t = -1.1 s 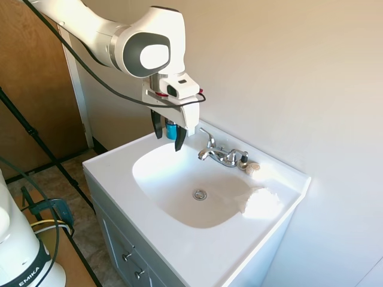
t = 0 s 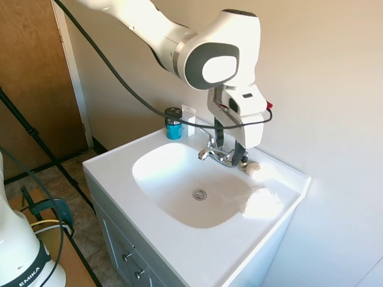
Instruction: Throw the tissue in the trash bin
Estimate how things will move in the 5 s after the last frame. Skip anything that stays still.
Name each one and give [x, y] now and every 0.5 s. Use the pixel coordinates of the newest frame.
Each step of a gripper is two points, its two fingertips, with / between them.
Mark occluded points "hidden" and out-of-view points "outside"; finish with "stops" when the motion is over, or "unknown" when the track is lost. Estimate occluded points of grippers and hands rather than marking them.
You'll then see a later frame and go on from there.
crumpled white tissue: [261, 203] [261, 203] [261, 203] [261, 203] [261, 202] [261, 199] [260, 185] [245, 124] [190, 94] [151, 98] [136, 117]
black two-finger gripper: [220, 147]/[234, 166] [232, 163]/[244, 183] [240, 176]/[251, 197] [248, 189]/[258, 210] [251, 192]/[256, 208] [253, 194]/[255, 204] [253, 186]/[255, 188] [238, 124]/[239, 127] [186, 96]/[187, 98] [147, 100]/[149, 102] [133, 120]/[134, 121]

